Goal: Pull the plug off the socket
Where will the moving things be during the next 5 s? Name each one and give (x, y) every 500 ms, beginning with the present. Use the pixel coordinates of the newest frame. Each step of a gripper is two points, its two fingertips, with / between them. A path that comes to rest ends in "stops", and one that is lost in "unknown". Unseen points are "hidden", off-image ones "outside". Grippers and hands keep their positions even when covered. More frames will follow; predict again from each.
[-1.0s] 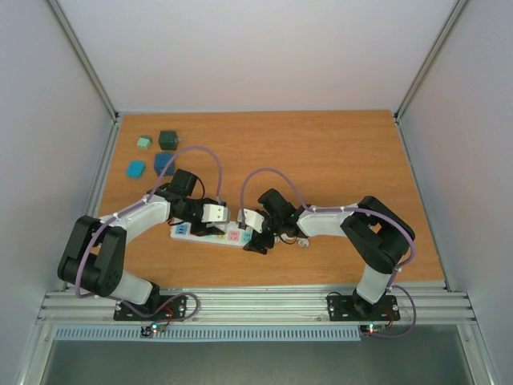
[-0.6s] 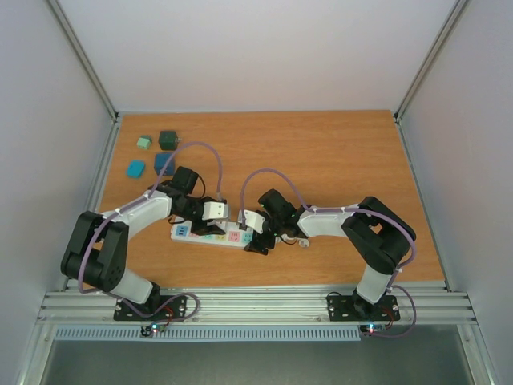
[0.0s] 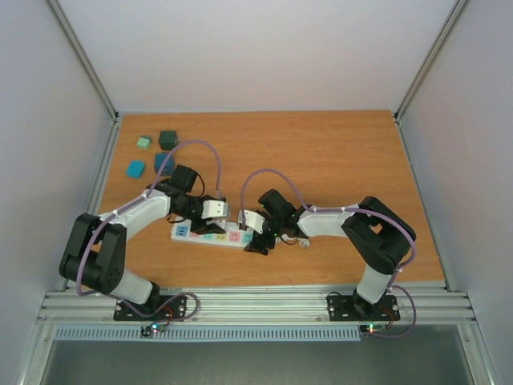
white square plug: (220, 224) (215, 206) (182, 192) hidden hidden hidden hidden (158, 197) stops
robot's left gripper: (227, 217)/(225, 232) (221, 199)/(221, 215) (184, 186)/(186, 201) (161, 188)/(162, 203) (155, 188)/(157, 202) (159, 186)/(162, 206) (165, 180)/(169, 206) (175, 174)/(186, 200) (169, 165)/(188, 186) stops
robot's right gripper: (245, 248)/(249, 225) (245, 248)/(249, 225) (244, 247)/(248, 225) (244, 247)/(248, 225) (243, 247)/(247, 224) (243, 247)/(247, 224) (242, 247)/(246, 224) (241, 248)/(246, 222) (230, 249)/(234, 223) (223, 249)/(227, 224) (222, 245)/(226, 222)

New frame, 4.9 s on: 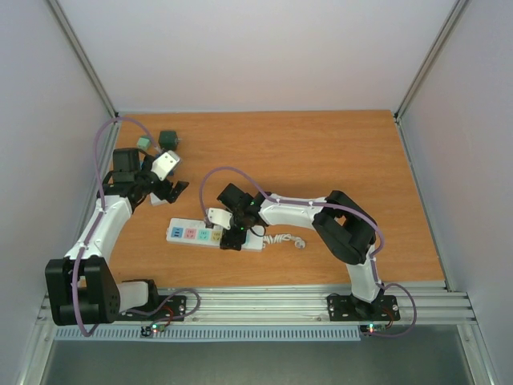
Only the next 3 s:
white power strip: (216, 234) (256, 212) (297, 189) (345, 173) (361, 171) stops
robot's left gripper: (167, 164)/(188, 184) (167, 164)/(188, 184) (166, 162)/(188, 182) (166, 162)/(188, 181) (167, 164)/(189, 181) (161, 139)/(183, 154) (134, 127)/(159, 134)
robot's right gripper: (221, 246)/(225, 223) (243, 226)/(250, 206) (286, 195)/(299, 181) (339, 176)/(356, 168) (353, 172)/(373, 169) (356, 137)/(377, 135) (317, 124)/(335, 122)

